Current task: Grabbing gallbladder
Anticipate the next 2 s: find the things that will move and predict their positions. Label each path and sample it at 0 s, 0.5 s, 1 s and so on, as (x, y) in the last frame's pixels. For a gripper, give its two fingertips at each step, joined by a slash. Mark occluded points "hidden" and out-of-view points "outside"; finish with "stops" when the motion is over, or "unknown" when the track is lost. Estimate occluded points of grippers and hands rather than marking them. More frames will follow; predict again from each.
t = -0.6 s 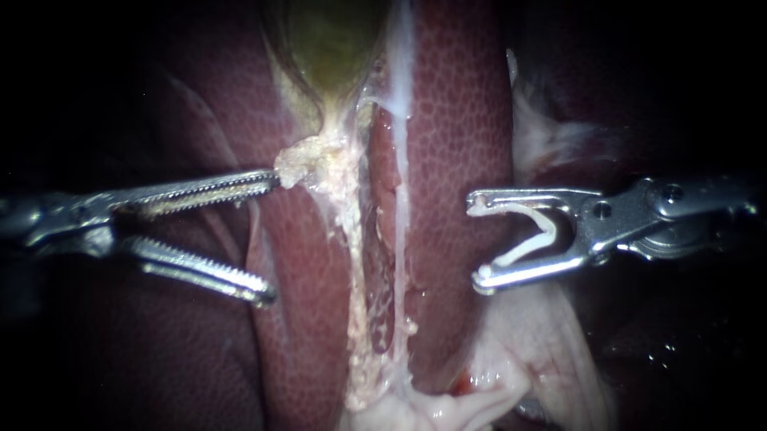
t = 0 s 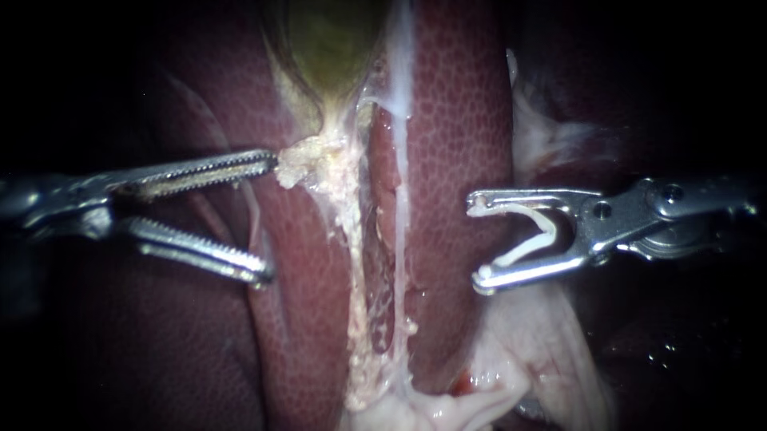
left gripper: (273, 159)/(267, 279) (302, 115)/(298, 232) (319, 126)/(322, 236) (332, 170)/(334, 180) (325, 171)/(327, 181)

